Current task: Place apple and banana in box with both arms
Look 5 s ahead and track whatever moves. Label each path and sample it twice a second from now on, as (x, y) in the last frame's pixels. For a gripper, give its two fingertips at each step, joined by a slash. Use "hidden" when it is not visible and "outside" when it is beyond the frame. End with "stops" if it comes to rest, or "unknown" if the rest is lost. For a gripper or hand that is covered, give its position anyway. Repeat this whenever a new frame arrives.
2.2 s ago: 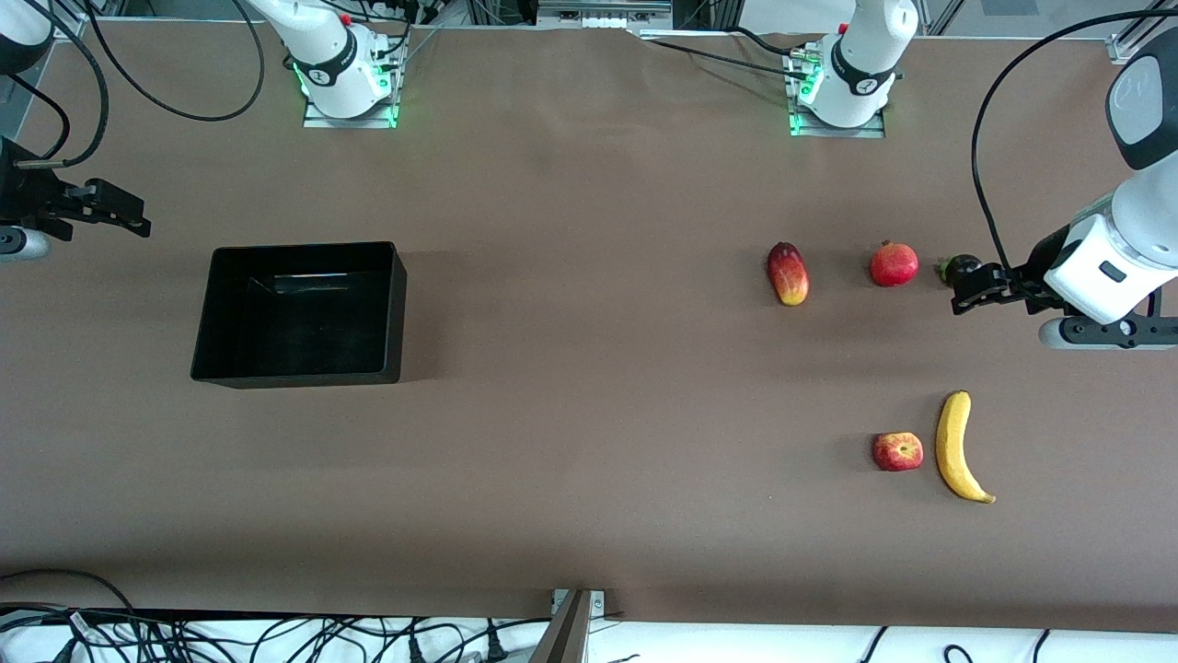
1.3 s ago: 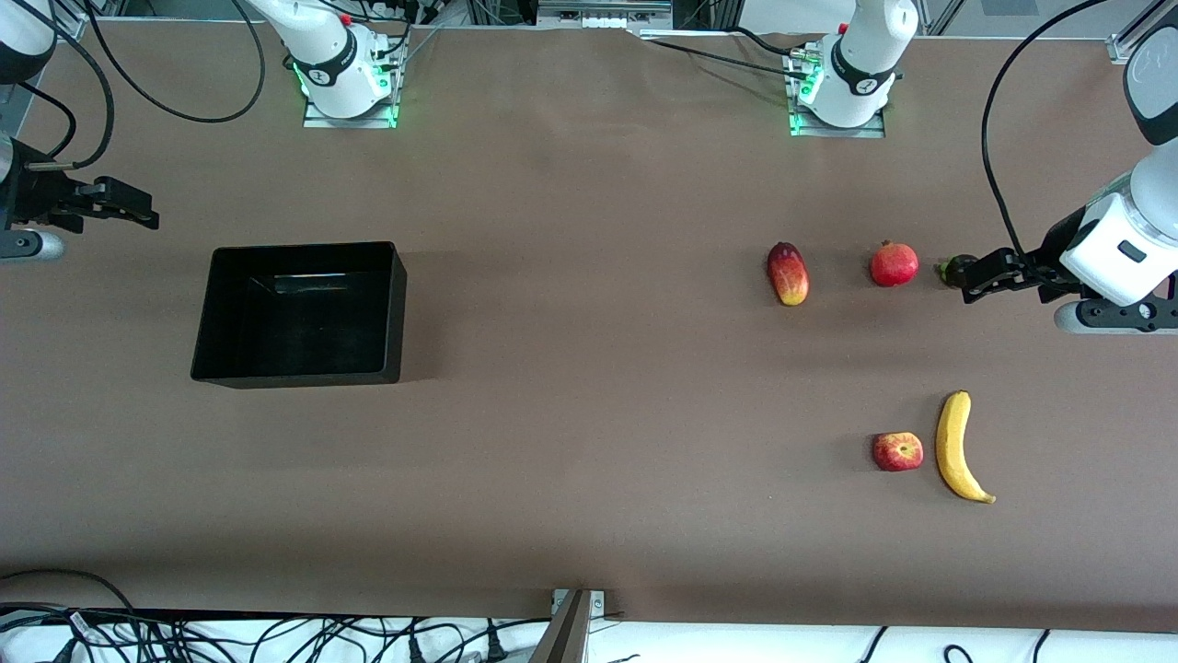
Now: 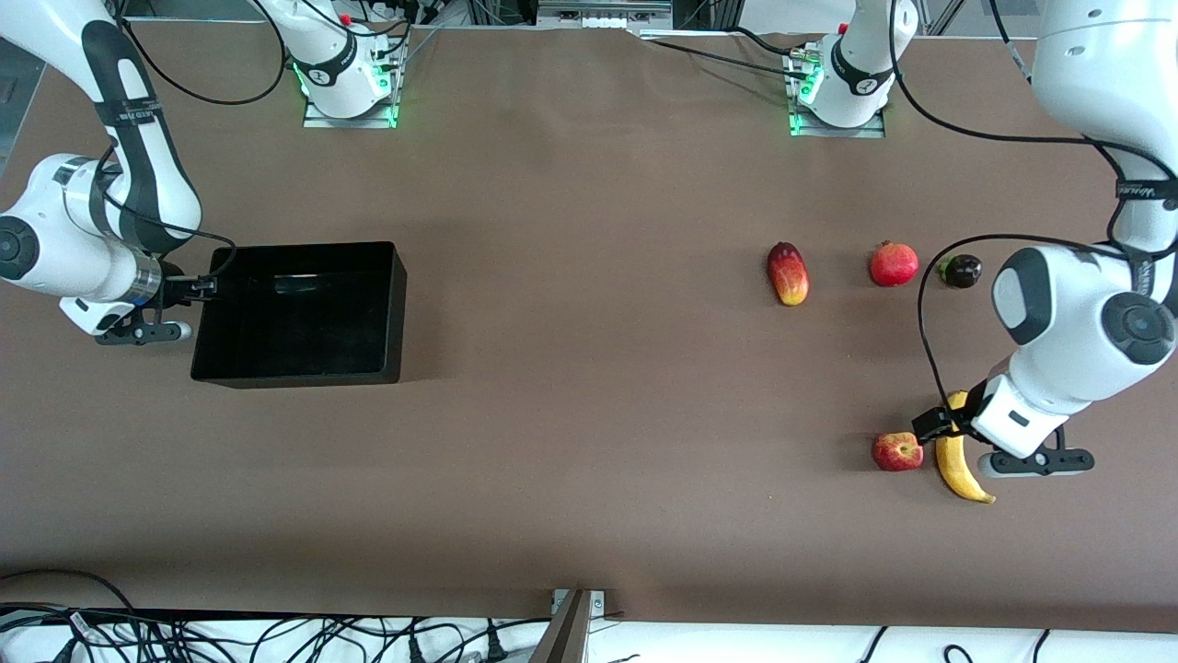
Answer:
black box: (300, 315) (302, 317) (324, 325) (401, 327) (525, 324) (648, 321) (681, 323) stops
red apple: (898, 451) (898, 451) (898, 451) (898, 450) (899, 443) (900, 436) (895, 382) (824, 335) (729, 307) (685, 295) hidden
robot's left gripper: (921, 440)/(977, 437) (889, 454)/(943, 454) (877, 459)/(929, 459) (877, 467)/(915, 466) (880, 468)/(913, 466) (885, 459)/(919, 456) (891, 397)/(931, 392) (811, 362)/(848, 351) (710, 331)/(746, 321) (670, 320)/(703, 310) (652, 304)/(682, 296)
robot's right gripper: (187, 300)/(232, 297) (213, 297)/(221, 297) (236, 305)/(238, 305) (317, 307)/(319, 307) (489, 289)/(492, 289) (567, 296)/(569, 296) (584, 302)/(599, 302) (457, 298)/(513, 301) (202, 314)/(269, 315) (56, 268)/(129, 275) (74, 226)/(148, 225)

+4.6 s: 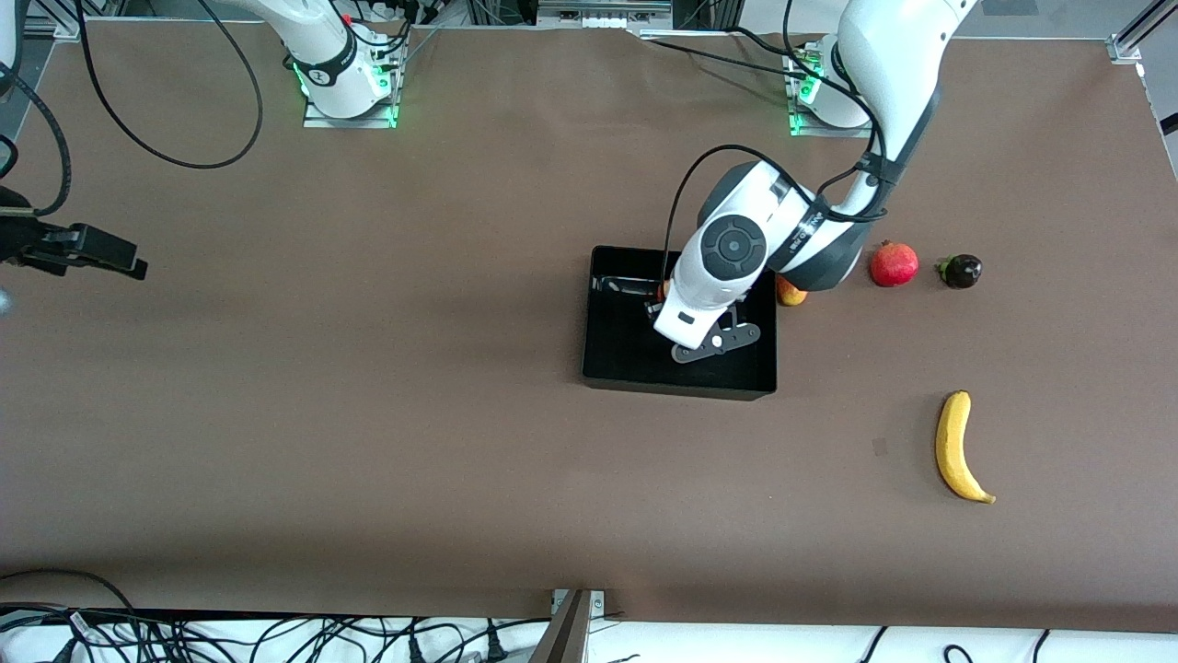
robot's left gripper: (663, 317)/(695, 307) (651, 304)/(681, 295) (646, 311)/(675, 302) (643, 313)/(678, 303) (670, 338)/(717, 318) (822, 395)/(871, 372) (937, 424)/(992, 410) (935, 466)/(989, 461) (952, 478)/(1008, 477) (936, 467)/(987, 467) (944, 461)/(964, 461)
robot's right gripper: (69, 266)/(141, 270) (76, 217)/(150, 215) (89, 221)/(161, 218) (78, 230)/(151, 231) stops

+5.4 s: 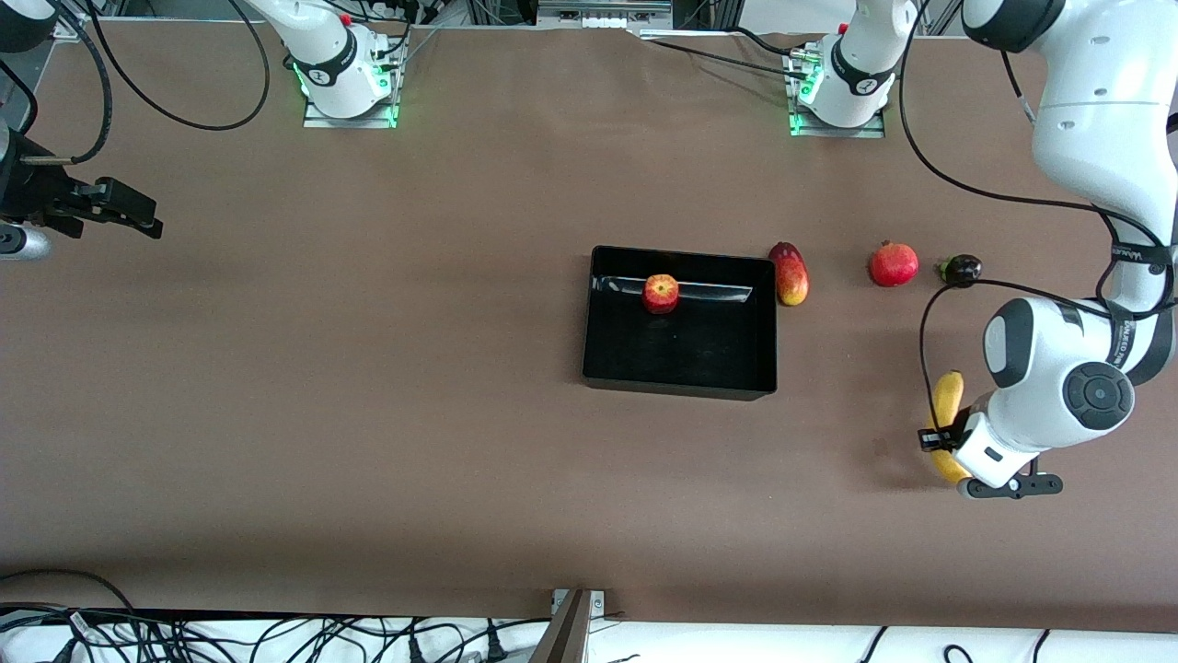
yellow banana: (950, 433) (867, 388) (787, 345) (725, 316) (709, 311) hidden hidden hidden (694, 331) stops
robot's left gripper: (925, 446)/(946, 444) (849, 411)/(869, 403) (752, 358)/(771, 349) (713, 333)/(731, 326) (693, 326)/(711, 320) (684, 332)/(702, 329) (676, 338)/(694, 336) (669, 343)/(702, 338) (684, 347)/(735, 338) (779, 336)/(837, 316) (922, 292)/(989, 272)

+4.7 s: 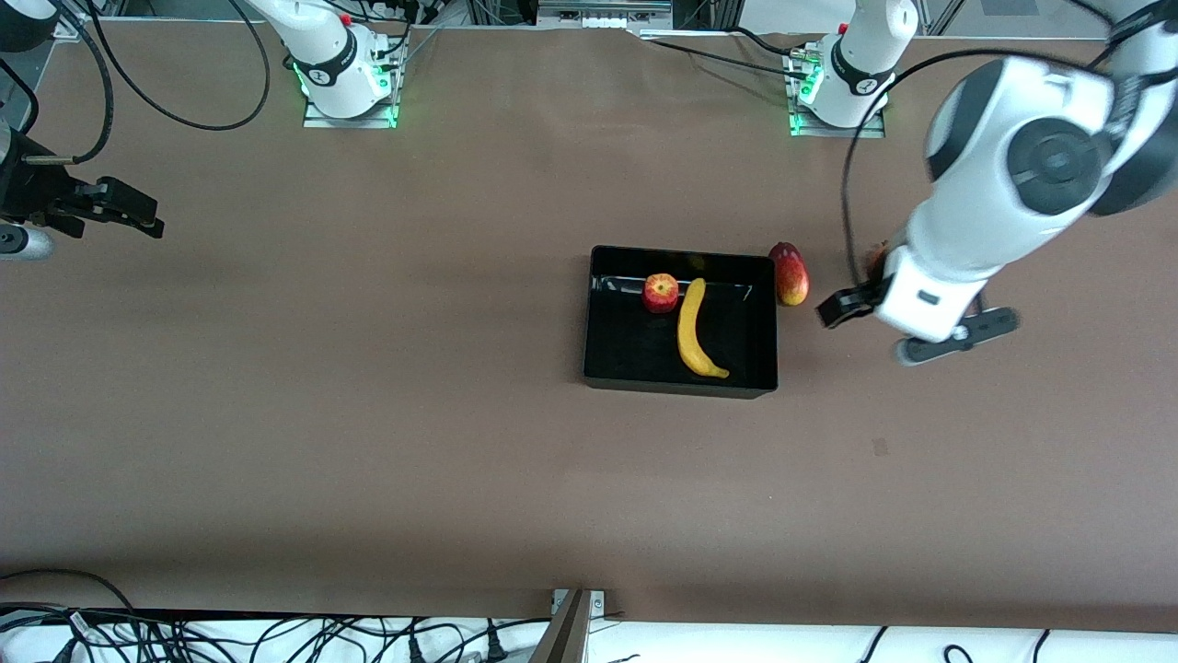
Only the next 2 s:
robot's left gripper: (829, 323)/(889, 302) (975, 275)/(1045, 254) (1029, 238)/(1105, 219) (1030, 229)/(1106, 220) (1012, 215)/(1091, 213)

